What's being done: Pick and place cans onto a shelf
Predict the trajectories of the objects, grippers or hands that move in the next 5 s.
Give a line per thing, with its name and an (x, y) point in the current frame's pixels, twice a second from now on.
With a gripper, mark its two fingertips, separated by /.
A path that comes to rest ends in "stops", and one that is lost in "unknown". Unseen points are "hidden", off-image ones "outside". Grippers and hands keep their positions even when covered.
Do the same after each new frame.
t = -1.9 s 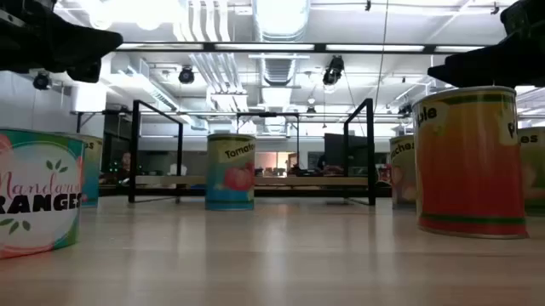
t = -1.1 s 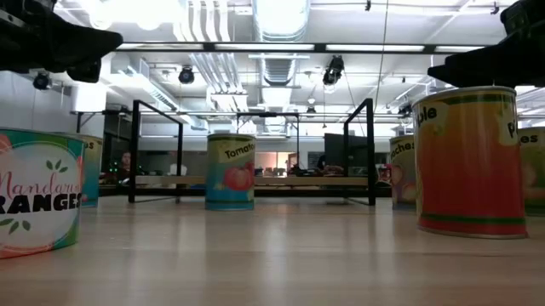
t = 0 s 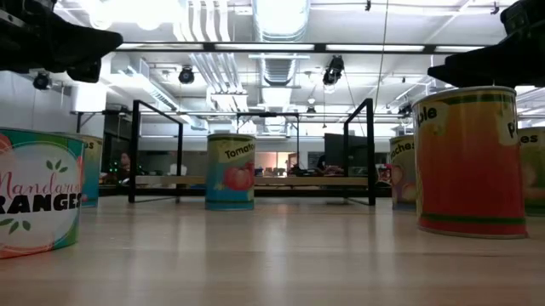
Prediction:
robot's left gripper: (122, 40)/(122, 40) (119, 14)/(119, 14) outside outside outside outside outside outside outside stops
robot's right gripper: (441, 82)/(424, 86) (443, 69)/(427, 94) (439, 58)/(426, 92) (441, 56)/(425, 85) outside/(431, 23) outside outside (305, 18)/(303, 36) (256, 63)/(257, 68) (234, 108)/(239, 110) (235, 135)/(241, 140)

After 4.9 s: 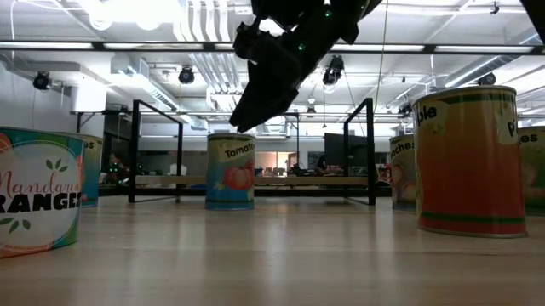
blue tomato can: (231, 172) (231, 172) (227, 158) (232, 151) (237, 146) stops
robot's left gripper: outside outside outside outside outside outside outside outside outside (240, 27)/(240, 27) (243, 70)/(243, 70)
robot's right gripper: (235, 126)/(241, 132) (234, 147)/(239, 150) (230, 136)/(237, 142) (223, 104)/(239, 111) (232, 134)/(250, 139) (232, 122)/(252, 129) (262, 55)/(269, 66) (317, 69)/(316, 69) (326, 43)/(326, 43) (325, 36)/(325, 36) (338, 2)/(337, 2)

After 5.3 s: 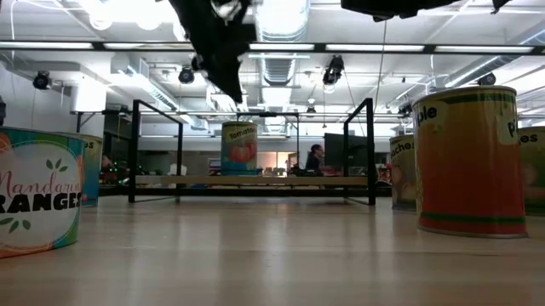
blue tomato can: (239, 149) (238, 149) (210, 153) (207, 153) (204, 154) stops
robot's left gripper: (241, 104)/(241, 104) (237, 127)/(237, 127) (209, 133)/(209, 133) (212, 125)/(212, 125) (203, 132)/(203, 132) (198, 132)/(198, 132) (200, 132)/(200, 132) (203, 127)/(203, 127) (196, 84)/(196, 84) (112, 95)/(112, 95) (73, 112)/(82, 111)
robot's right gripper: (339, 6)/(339, 6) (339, 11)/(338, 11) (338, 11)/(338, 12) (339, 17)/(339, 17) (339, 17)/(339, 17) (339, 17)/(339, 17) (339, 17)/(339, 17) (339, 17)/(339, 17) (339, 16)/(339, 16) (339, 16)/(339, 16) (345, 9)/(345, 9)

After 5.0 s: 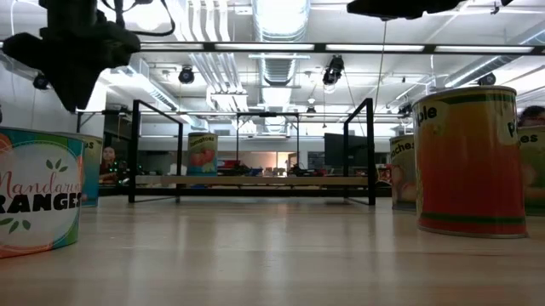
blue cherries can: (74, 171) (74, 171) (76, 171) (79, 171) (79, 171) (78, 171) (77, 170) (94, 148) (116, 120) (201, 85) (203, 122)
robot's left gripper: (73, 112)/(82, 111) (66, 120)/(99, 122) (59, 132)/(92, 137) (59, 133)/(93, 136) (66, 128)/(103, 125) (67, 133)/(103, 131) (64, 141)/(100, 140) (62, 152)/(96, 153) (105, 110)/(135, 98) (191, 77)/(213, 68) (196, 110)/(214, 109)

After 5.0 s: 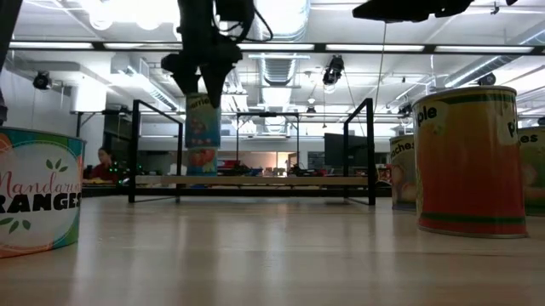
blue cherries can: (203, 122) (201, 138) (200, 144) (199, 148) (199, 150) (198, 150) (197, 150) stops
robot's left gripper: (196, 110)/(214, 109) (195, 127)/(214, 127) (190, 133)/(209, 136) (190, 133)/(212, 136) (203, 111)/(224, 110) (206, 118)/(208, 118) (199, 130)/(199, 130) (195, 132)/(195, 132) (195, 132)/(195, 132) (211, 90)/(211, 90) outside
robot's right gripper: (351, 14)/(351, 14) (354, 13)/(354, 13) (354, 14)/(354, 14) (354, 14)/(354, 14) (354, 14)/(354, 14) (354, 14)/(354, 14) (354, 14)/(354, 14) (354, 14)/(354, 14) (354, 14)/(354, 14) (354, 13)/(354, 13) (373, 48)/(372, 49)

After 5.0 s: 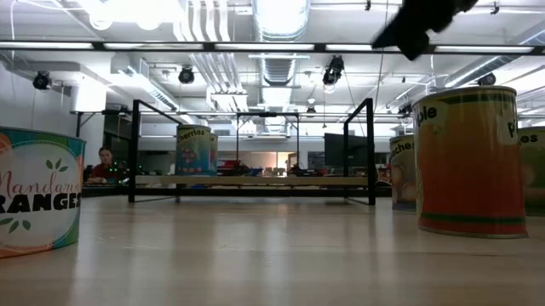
peaches can: (416, 173) (416, 173) (416, 173) (417, 173) (414, 161) (396, 101) (363, 53) (287, 70) (263, 130) (265, 141) (266, 148)
robot's right gripper: (373, 48)/(372, 49) (429, 98)/(429, 98) (411, 103)/(419, 108) (405, 138)/(419, 136) (412, 151)/(421, 148) (411, 118)/(419, 123) (363, 6)/(368, 35) (285, 53)/(286, 62) (268, 112)/(263, 113) (266, 124)/(261, 123) (283, 93)/(280, 96)

